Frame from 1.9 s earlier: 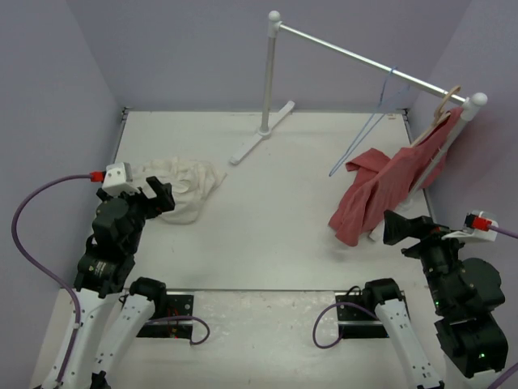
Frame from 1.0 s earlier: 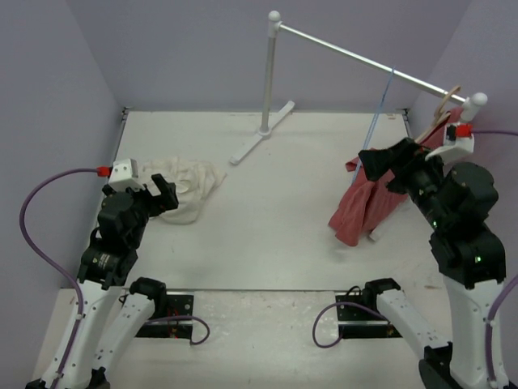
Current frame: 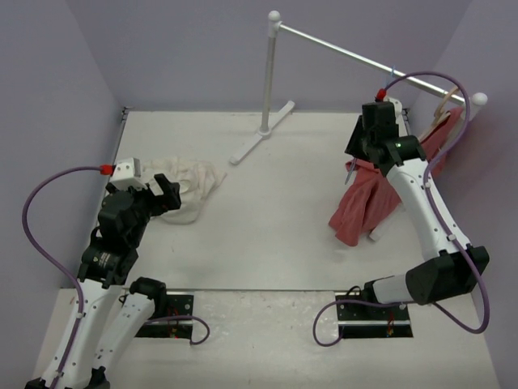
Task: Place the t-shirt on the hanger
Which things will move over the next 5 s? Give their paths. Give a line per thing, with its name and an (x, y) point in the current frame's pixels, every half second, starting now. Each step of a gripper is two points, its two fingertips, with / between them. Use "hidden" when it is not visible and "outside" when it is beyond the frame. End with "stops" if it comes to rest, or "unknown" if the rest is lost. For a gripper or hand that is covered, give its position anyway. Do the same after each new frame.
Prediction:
blue wire hanger: (372, 124) (374, 126) (373, 126) (373, 123) (369, 121) (347, 139) (324, 156) (314, 163) (310, 163) (306, 163) (303, 165)
robot's left gripper: (147, 188)/(177, 184) (148, 188)/(178, 184) (148, 189)/(179, 184) (149, 189)/(179, 184) (148, 189)/(179, 184) (138, 198)/(168, 186) (130, 218)/(149, 195) (139, 216)/(149, 199) (133, 210)/(142, 194) (134, 206)/(141, 195) (138, 208)/(140, 205)
robot's right gripper: (353, 148)/(363, 152) (355, 157)/(358, 158) (357, 157)/(357, 157) (356, 154)/(356, 154) (359, 152)/(359, 152) (341, 180)/(341, 180) (326, 199)/(326, 199) (320, 200)/(320, 200) (316, 201)/(316, 201) stops

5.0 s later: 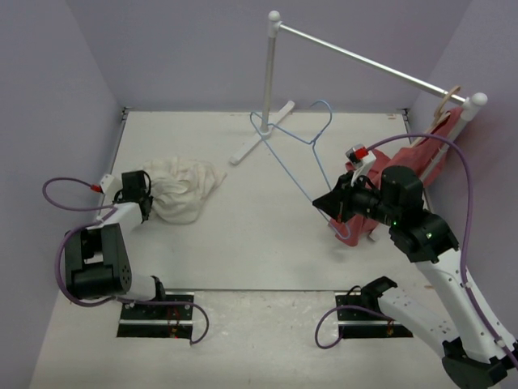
white t-shirt: (180, 188) (180, 188) (179, 189) (182, 194) (181, 195) (180, 195) (181, 194) (184, 180) (199, 194) (208, 174) (229, 184)
blue wire hanger: (303, 165) (288, 172) (276, 186) (254, 207) (258, 199) (247, 203) (236, 197) (226, 169) (224, 181) (226, 161) (251, 172)
robot's left gripper: (138, 208)/(140, 205) (142, 176)/(142, 176) (163, 154)/(163, 154) (194, 165)/(194, 165) (177, 168)/(177, 168) (173, 168)/(173, 168) (176, 167)/(176, 167) (181, 138)/(181, 138) (218, 171)/(218, 171) (236, 169)/(236, 169) (229, 175)/(229, 175)
robot's right gripper: (314, 201)/(314, 201) (302, 210)/(302, 210) (296, 223)/(296, 223) (278, 241)/(278, 241) (279, 235)/(279, 235) (269, 238)/(269, 238) (258, 233)/(258, 233) (242, 204)/(242, 204) (241, 209)/(241, 209) (246, 191)/(246, 191) (262, 202)/(262, 202)

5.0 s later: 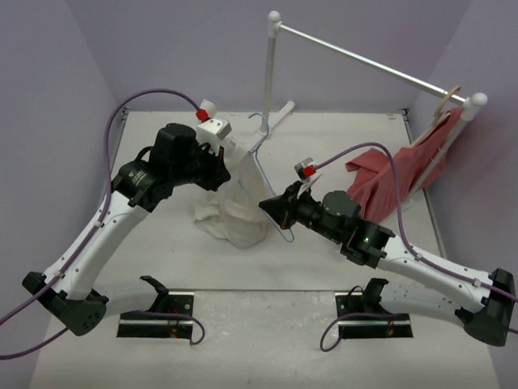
white t-shirt: (229, 185) (228, 181) (227, 180) (234, 180) (235, 185) (235, 192) (237, 202) (239, 209) (238, 207) (236, 205) (234, 204)
blue wire hanger: (250, 172) (254, 172) (248, 172) (260, 176) (264, 181) (264, 189) (265, 193) (265, 197) (260, 184) (256, 175) (256, 171)
robot's left gripper: (230, 176)/(230, 176) (239, 170)/(239, 170) (248, 166)/(252, 172) (211, 131)/(238, 154) (227, 132)/(243, 171) (254, 157)/(255, 169) (258, 168)/(258, 172) (250, 176)/(251, 178) (240, 167)/(240, 168) (235, 162)/(235, 163) (237, 159)/(237, 160)
robot's right gripper: (260, 202)/(260, 202) (263, 204)/(263, 204) (255, 204)/(255, 204) (261, 204)/(261, 204) (277, 215)/(277, 215) (277, 220)/(277, 220) (280, 221)/(280, 221) (274, 218)/(282, 205) (324, 192)/(341, 187) (291, 211)/(302, 209) (272, 221)/(281, 220)

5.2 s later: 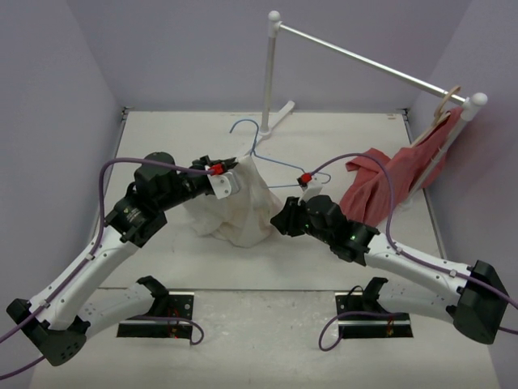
white t-shirt: (233, 204) (232, 203) (235, 203) (252, 200) (262, 196) (264, 195) (263, 191) (261, 190) (260, 200) (253, 213) (259, 214)
blue wire hanger: (256, 171) (256, 169) (254, 168) (255, 168) (258, 166) (257, 165) (260, 159) (265, 158) (265, 174) (265, 197) (268, 199)
robot's left gripper: (237, 159)/(237, 160) (238, 159)/(238, 160) (237, 158)/(237, 159) (233, 162)/(233, 163) (233, 162)/(233, 163) (224, 151)/(225, 152) (231, 155)/(231, 156) (255, 135)/(255, 136) (253, 168)/(253, 169) (254, 186)/(254, 187) (257, 188)/(257, 189)
robot's right gripper: (272, 220)/(277, 219) (267, 212)/(274, 211) (290, 205)/(290, 205) (329, 183)/(329, 183) (343, 162)/(343, 162) (333, 168)/(333, 168) (336, 162)/(336, 162) (289, 138)/(289, 138) (288, 165)/(288, 165) (284, 191)/(290, 188) (279, 186)/(291, 180)

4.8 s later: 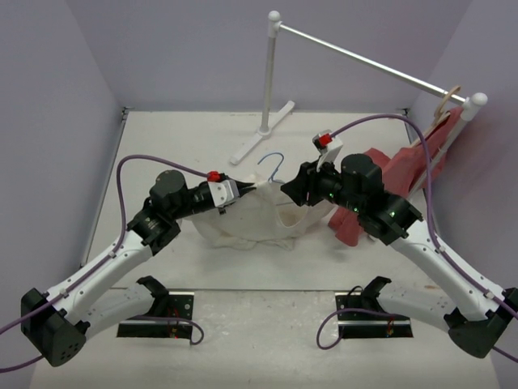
white t-shirt: (257, 214) (261, 214) (265, 215) (271, 214) (275, 210) (280, 216) (284, 220) (279, 212) (275, 207) (276, 212) (275, 217)
blue wire hanger: (267, 197) (269, 201) (273, 204) (280, 197) (293, 197) (301, 206) (306, 210) (310, 200) (308, 195) (300, 193) (285, 191)
robot's left gripper: (255, 185)/(256, 186) (258, 190)/(259, 190) (260, 192)/(260, 193) (226, 166)/(246, 192) (195, 164)/(223, 183) (216, 156)/(235, 184) (239, 171)/(241, 178) (226, 162)/(226, 162) (211, 155)/(211, 155) (194, 144)/(222, 159) (242, 132)/(255, 170)
robot's right gripper: (282, 187)/(291, 182) (276, 174)/(289, 167) (274, 165)/(274, 165) (284, 160)/(284, 160) (304, 164)/(304, 164) (317, 175)/(317, 175) (318, 183)/(318, 183) (329, 172)/(329, 172) (325, 163)/(325, 163) (312, 160)/(312, 160) (294, 157)/(294, 157)

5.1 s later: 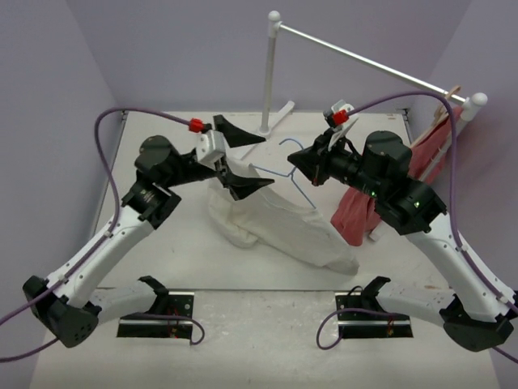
white t-shirt: (274, 217) (274, 217) (274, 217) (269, 212) (266, 207) (271, 207) (281, 204) (298, 175) (317, 157) (316, 150) (320, 146)
blue wire hanger: (283, 191) (281, 192) (283, 190) (279, 187) (276, 183) (278, 174) (299, 160) (342, 125) (350, 98) (346, 87) (354, 83)
robot's left gripper: (264, 139)/(272, 177) (297, 159)/(297, 179) (298, 177)/(298, 177) (292, 184)/(291, 184) (290, 168)/(290, 168) (291, 136)/(290, 158) (238, 95)/(266, 115) (160, 153)/(195, 155) (160, 189)/(192, 192) (167, 189)/(198, 194) (171, 190)/(202, 195)
robot's right gripper: (290, 156)/(290, 156) (284, 158)/(284, 158) (284, 165)/(292, 156) (303, 200)/(319, 180) (306, 219)/(310, 214) (306, 212)/(306, 212) (316, 204)/(316, 204) (332, 161)/(332, 161) (330, 140)/(330, 140) (326, 120)/(326, 120) (334, 117)/(334, 117)

